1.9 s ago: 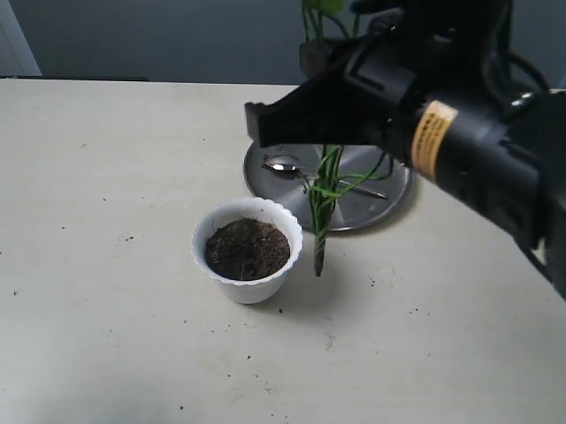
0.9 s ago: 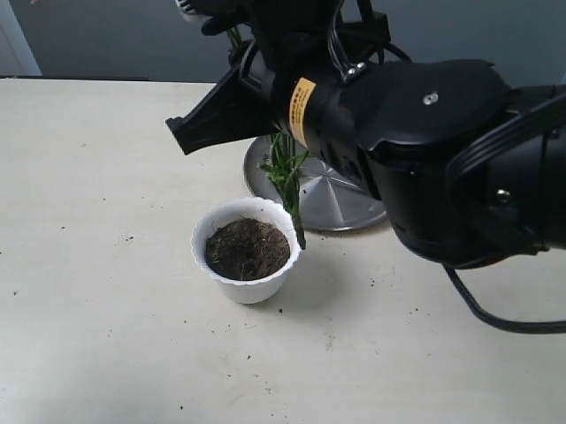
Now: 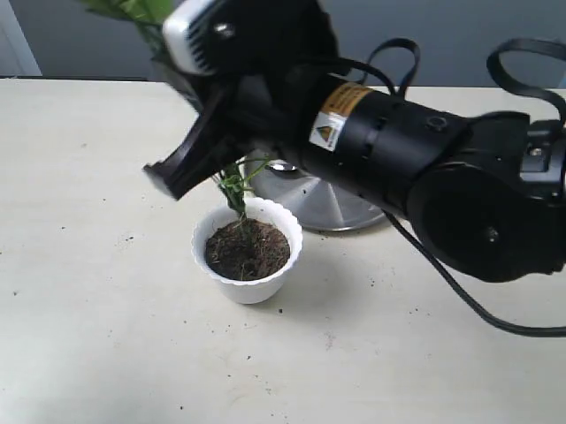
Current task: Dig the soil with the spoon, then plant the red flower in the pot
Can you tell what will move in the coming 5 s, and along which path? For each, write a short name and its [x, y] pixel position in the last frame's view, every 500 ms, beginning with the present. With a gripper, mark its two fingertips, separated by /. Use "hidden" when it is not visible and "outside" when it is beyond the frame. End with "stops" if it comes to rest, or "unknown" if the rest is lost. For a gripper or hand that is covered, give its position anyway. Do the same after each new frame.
red flower with green stems: [181, 66] [190, 75] [187, 99] [189, 104] [192, 102] [188, 104] [199, 110] [197, 110] [195, 110] [196, 110] [177, 113]
robot's right gripper: [176, 55]/[178, 53] [221, 74]/[223, 73] [218, 132]/[219, 131] [218, 141]/[220, 141] [220, 150]/[222, 149] [217, 154]/[219, 154] [229, 160]/[230, 160] [227, 162]/[229, 161] [222, 166]/[224, 166] [222, 168]/[224, 167] [216, 206]/[244, 192]

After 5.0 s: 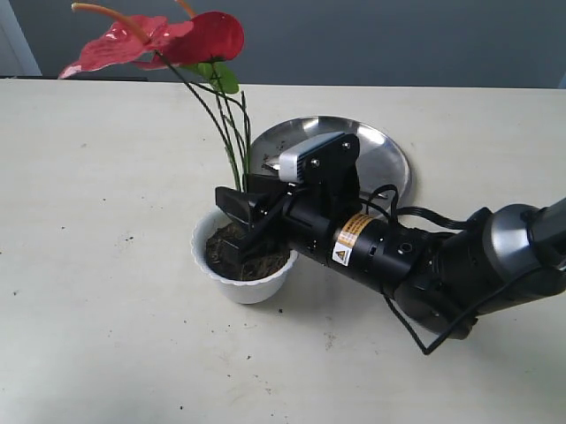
red flower with green stems: [177, 113] [206, 109] [221, 110] [183, 127] [172, 132] [163, 134] [149, 144] [150, 142] [161, 140] [169, 133] [205, 129]
robot's right gripper: [216, 206]/[244, 192] [219, 214]/[258, 191] [229, 220]/[268, 195] [241, 214]/[244, 211] [240, 222]/[242, 219] [236, 229]/[239, 227] [232, 240]/[235, 238] [232, 239]/[234, 238] [215, 252]/[244, 232] [211, 257]/[248, 228] [227, 257]/[265, 227]

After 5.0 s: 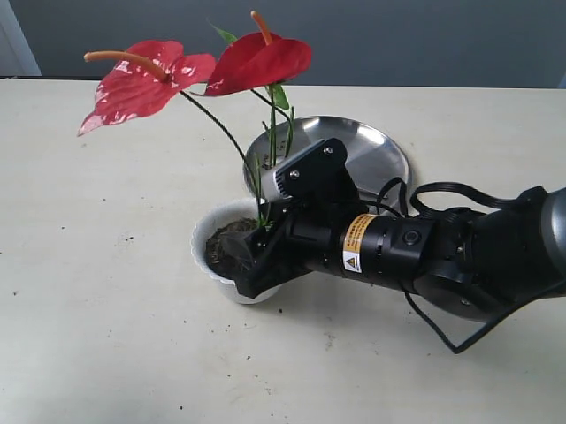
red flower with green stems: [205, 129] [172, 150] [206, 145] [241, 139] [270, 136] [275, 147] [276, 152] [246, 179] [263, 179] [250, 174] [272, 149]
robot's right gripper: [227, 257]/[265, 227] [243, 250]/[256, 238] [230, 268]/[272, 230] [238, 269]/[280, 231] [244, 275]/[286, 237] [249, 275]/[290, 236] [246, 269]/[288, 232] [266, 251]/[272, 246] [262, 251]/[264, 249] [245, 262]/[273, 229] [243, 246]/[278, 210]

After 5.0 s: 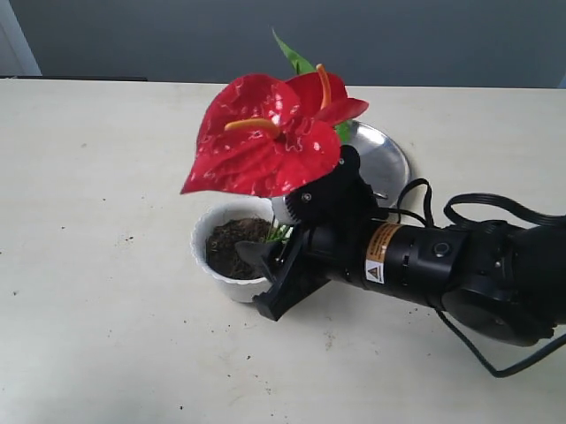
red flower with green stems: [272, 149] [280, 149] [286, 146] [288, 144] [296, 146] stops
white pot with soil: [246, 249] [251, 248] [261, 249] stops
robot's right gripper: [243, 246]/[278, 210] [249, 251]/[284, 215] [254, 244]/[290, 208] [255, 240]/[293, 205] [267, 239]/[306, 203] [280, 236]/[320, 200] [306, 252]/[347, 218] [361, 267]/[400, 240] [420, 265]/[420, 265] [455, 245]/[455, 245] outside

